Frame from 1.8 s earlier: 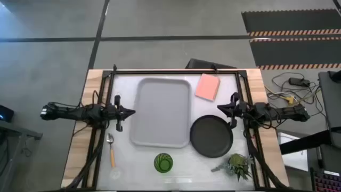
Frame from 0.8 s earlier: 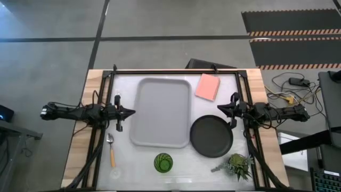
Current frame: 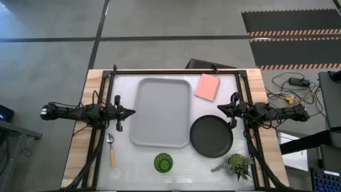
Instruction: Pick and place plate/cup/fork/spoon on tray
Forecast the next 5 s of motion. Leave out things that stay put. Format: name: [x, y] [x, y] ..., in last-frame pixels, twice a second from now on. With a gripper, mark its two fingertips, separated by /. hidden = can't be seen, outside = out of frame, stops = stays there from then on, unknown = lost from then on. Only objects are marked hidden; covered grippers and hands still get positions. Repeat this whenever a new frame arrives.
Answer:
robot's left gripper: [136, 112]/[136, 112] [136, 112]/[136, 112] [136, 112]/[136, 112] [131, 105]/[131, 105] [125, 98]/[125, 98] [138, 99]/[138, 99] [161, 122]/[161, 122] [165, 142]/[165, 142] [161, 153]/[161, 153] [161, 149]/[162, 151] [156, 147]/[159, 153]
robot's right gripper: [217, 108]/[217, 108] [217, 108]/[217, 108] [217, 108]/[217, 108] [218, 107]/[218, 107] [218, 106]/[218, 106] [225, 102]/[225, 102] [229, 99]/[229, 99] [230, 98]/[230, 98] [228, 99]/[228, 99] [224, 99]/[224, 99] [224, 99]/[224, 99]

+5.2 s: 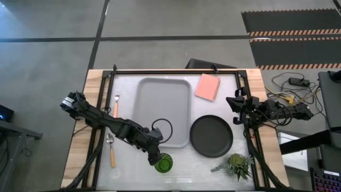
green cup: [163, 163] [163, 162] [162, 162] [162, 157] [167, 138] [166, 100] [154, 90] [144, 82] [146, 82] stops
robot's left gripper: [158, 148]/[161, 154] [158, 149]/[160, 155] [158, 150]/[159, 154] [159, 152]/[159, 152] [161, 127]/[161, 127] [158, 88]/[158, 88] [144, 76]/[144, 76] [137, 74]/[137, 74] [139, 75]/[139, 75] stops

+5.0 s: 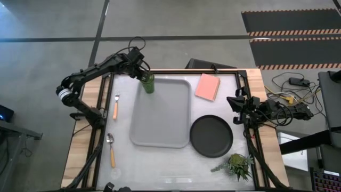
robot's left gripper: [139, 75]/[142, 76] [139, 71]/[141, 72] [152, 83]/[153, 86] [143, 85]/[144, 88] [143, 85]/[144, 89] [142, 85]/[143, 88] stops
robot's right gripper: [224, 99]/[224, 99] [224, 102]/[224, 102] [211, 111]/[211, 111] [218, 115]/[218, 115] [218, 115]/[218, 115] [206, 118]/[208, 112] [207, 117]/[208, 111] [207, 117]/[208, 112] [208, 119]/[208, 117] [207, 116]/[207, 116] [209, 112]/[209, 112]

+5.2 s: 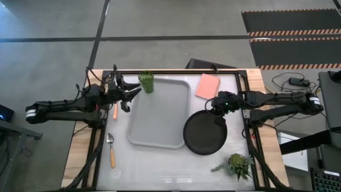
black plate: [205, 133] [197, 130] [179, 124] [163, 119] [159, 116] [157, 115] [158, 116] [158, 118] [158, 119] [158, 119] [155, 119]
robot's right gripper: [209, 112]/[209, 112] [207, 112]/[207, 112] [190, 106]/[190, 106] [172, 100]/[172, 100] [169, 100]/[169, 99] [168, 98]/[168, 98] [168, 102]/[168, 101] [173, 102]/[175, 99] [182, 114]/[182, 113] [179, 118]/[179, 118] [179, 119]/[179, 119]

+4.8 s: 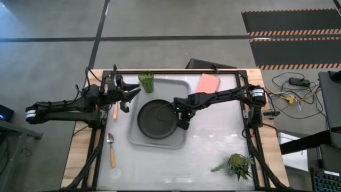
black plate: [158, 119] [150, 119] stops
fork with wooden handle: [116, 106] [116, 106] [116, 106] [116, 106] [116, 106] [116, 106] [116, 106] [116, 106] [117, 106] [118, 104] [120, 99]
robot's left gripper: [139, 85]/[140, 88] [139, 85]/[140, 88] [142, 89]/[142, 92] [140, 107]/[141, 108] [119, 105]/[121, 105] [116, 104]/[117, 104] [112, 106]/[116, 106] [112, 107]/[116, 108] [114, 108]/[116, 108] [115, 106]/[116, 106] [117, 101]/[118, 101]
robot's right gripper: [181, 119]/[182, 119] [168, 117]/[168, 116] [174, 117]/[174, 117] [183, 114]/[183, 114] [188, 113]/[188, 113] [188, 114]/[188, 114] [190, 116]/[190, 116] stops

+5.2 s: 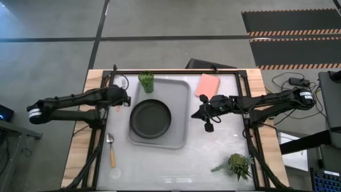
fork with wooden handle: [121, 95] [134, 91] [149, 92] [160, 103] [171, 105] [177, 105] stops
robot's left gripper: [120, 98]/[121, 98] [132, 84]/[133, 84] [148, 95]/[149, 95] [159, 105]/[160, 106] [170, 110]/[171, 110] [174, 107]/[175, 108] [176, 108]/[177, 109] [175, 107]/[176, 108] [174, 105]/[176, 106] stops
robot's right gripper: [191, 117]/[191, 117] [191, 117]/[191, 117] [195, 117]/[195, 116] [202, 113]/[202, 113] [204, 112]/[204, 112] [202, 105]/[202, 105] [197, 103]/[198, 101] [186, 105]/[188, 99] [177, 105]/[179, 99] [177, 98]/[178, 95] [177, 96]/[177, 96]

